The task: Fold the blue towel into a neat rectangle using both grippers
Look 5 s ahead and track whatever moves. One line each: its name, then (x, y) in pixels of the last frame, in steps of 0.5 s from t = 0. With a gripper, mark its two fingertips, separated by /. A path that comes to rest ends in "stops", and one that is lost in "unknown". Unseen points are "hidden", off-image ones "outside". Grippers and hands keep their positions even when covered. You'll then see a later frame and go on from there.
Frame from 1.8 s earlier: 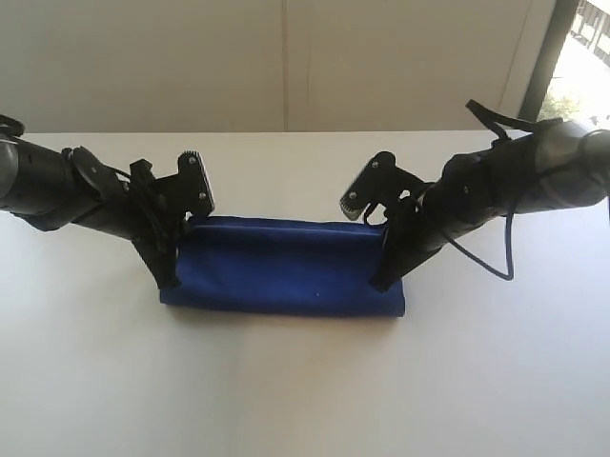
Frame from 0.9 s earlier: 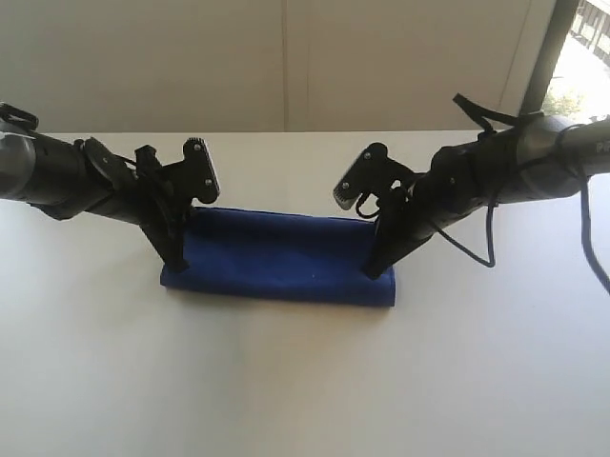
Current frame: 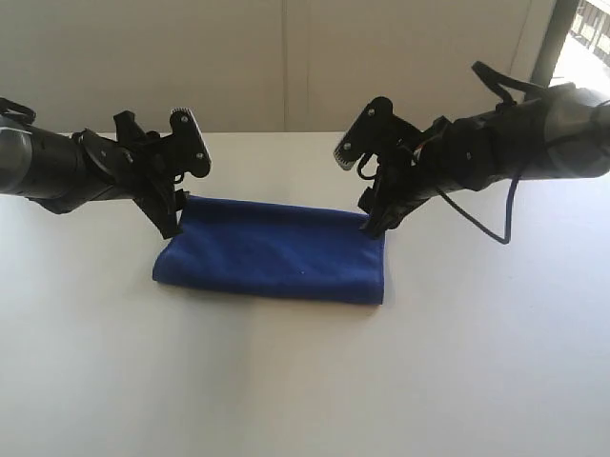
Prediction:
blue towel: (274, 250) (274, 250) (274, 250) (275, 256) (276, 261) (277, 265) (276, 262) stops
robot's left gripper: (171, 156)/(194, 197) (232, 181)/(234, 183) (184, 257)/(187, 258) (186, 275)/(188, 276) (183, 295)/(185, 296) (206, 219)/(208, 220) (215, 235)/(217, 236) (211, 238)/(213, 239) (211, 223)/(213, 224) (197, 216)/(200, 217) (119, 104)/(121, 105)
robot's right gripper: (363, 210)/(391, 171) (372, 238)/(378, 234) (323, 267)/(323, 267) (332, 293)/(332, 293) (347, 304)/(347, 304) (336, 199)/(336, 199) (348, 226)/(348, 226) (360, 229)/(360, 229) (362, 228)/(362, 228) (363, 223)/(363, 223) (431, 72)/(431, 71)

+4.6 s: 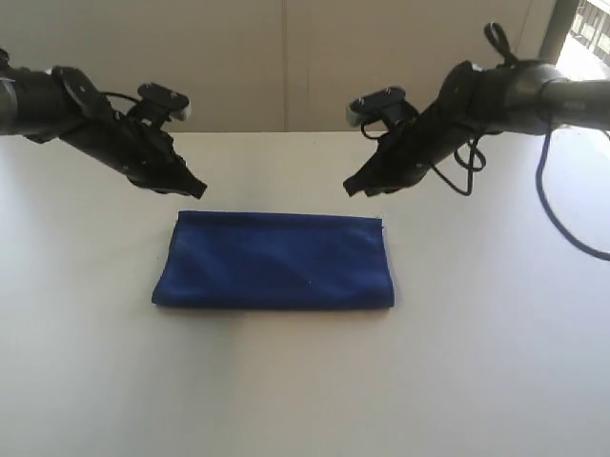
robot's left gripper: (195, 193)/(197, 194) (70, 86)/(73, 87) outside outside outside outside outside outside stops
robot's right gripper: (365, 200)/(365, 200) (472, 49)/(472, 49) (596, 203)/(596, 203) (598, 352)/(598, 352) (599, 363)/(599, 363) (599, 363)/(599, 363) (599, 363)/(599, 363) (599, 363)/(599, 363) outside outside outside

